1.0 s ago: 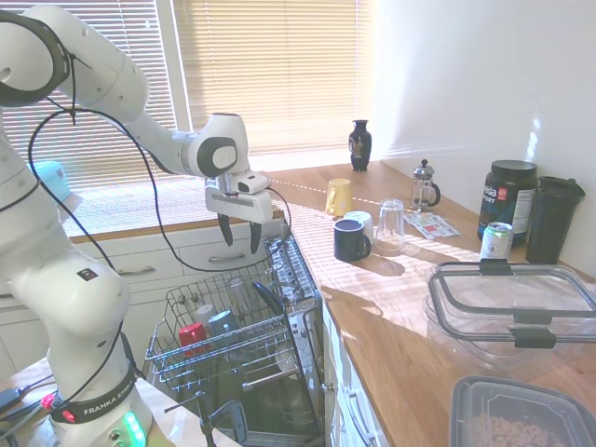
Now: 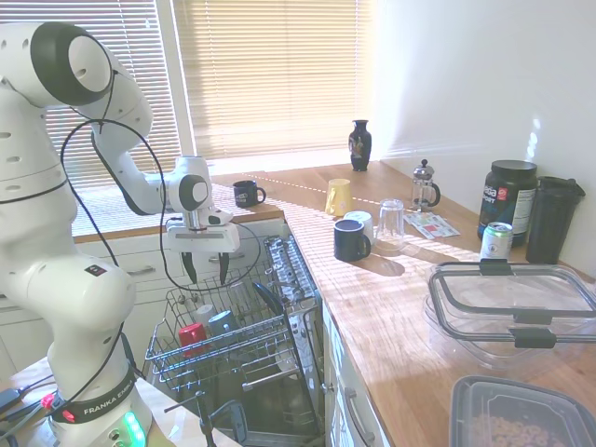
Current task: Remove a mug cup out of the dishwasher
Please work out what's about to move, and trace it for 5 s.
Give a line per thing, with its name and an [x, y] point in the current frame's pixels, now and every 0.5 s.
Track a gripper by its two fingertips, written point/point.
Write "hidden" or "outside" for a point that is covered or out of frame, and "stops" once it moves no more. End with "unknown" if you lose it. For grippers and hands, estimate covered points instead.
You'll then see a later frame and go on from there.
red mug: [194, 339] [194, 339] [194, 339] [194, 339] [194, 339] [194, 339] [193, 338] [194, 334] [193, 334] [193, 328] [199, 284]
gripper: [224, 281]/[198, 280] [206, 307]/[179, 310] [207, 325]/[180, 330] [216, 331]/[190, 337] [214, 339]/[187, 345] [206, 337]/[180, 344] [204, 340]/[180, 346] [198, 341]/[186, 344] [193, 342]/[190, 343] [191, 331]/[190, 331] [197, 288]/[197, 288]

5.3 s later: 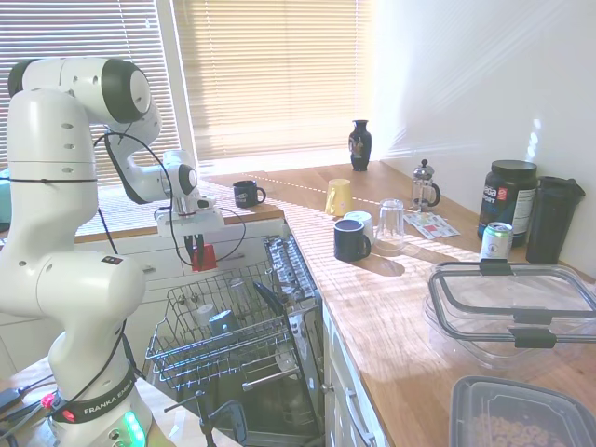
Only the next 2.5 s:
red mug: [203, 258] [232, 214] [265, 206] [299, 207] [311, 211] [318, 215]
gripper: [201, 261]/[200, 261] [228, 215]/[227, 216] [275, 202]/[274, 202] [299, 210]/[298, 210] [311, 221]/[310, 221] [317, 222]/[316, 222]

